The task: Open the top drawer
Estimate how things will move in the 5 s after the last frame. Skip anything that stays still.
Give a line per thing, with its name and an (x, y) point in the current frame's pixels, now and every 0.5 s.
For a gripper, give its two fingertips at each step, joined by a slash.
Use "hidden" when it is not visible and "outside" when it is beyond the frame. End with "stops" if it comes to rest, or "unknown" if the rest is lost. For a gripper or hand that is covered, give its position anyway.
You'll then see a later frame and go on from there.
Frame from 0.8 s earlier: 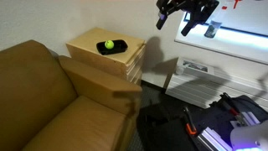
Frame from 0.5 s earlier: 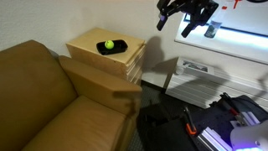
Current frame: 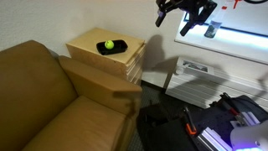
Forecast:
gripper: (181, 33)/(158, 25) (187, 62)/(166, 59) (181, 72)/(165, 65) (181, 71)/(165, 63) (175, 70)/(161, 65) (161, 62)/(150, 55) (154, 62)/(143, 55) (158, 66)/(147, 60) (147, 62)/(137, 56) (144, 63)/(135, 58) (143, 67)/(134, 61)

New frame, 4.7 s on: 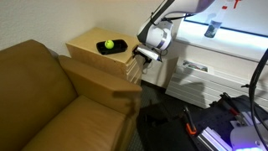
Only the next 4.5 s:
light wooden top drawer: (114, 50) (114, 50) (114, 50) (114, 50) (114, 50) (114, 50) (114, 50) (116, 51) (128, 55) (145, 60)
gripper: (144, 64)/(134, 58) (143, 68)/(134, 62) (142, 69)/(134, 61) (142, 68)/(134, 60) (142, 69)/(134, 61) (140, 67)/(132, 59) (140, 68)/(131, 61) (143, 67)/(134, 60) (159, 69)/(149, 63) (178, 74)/(167, 68)

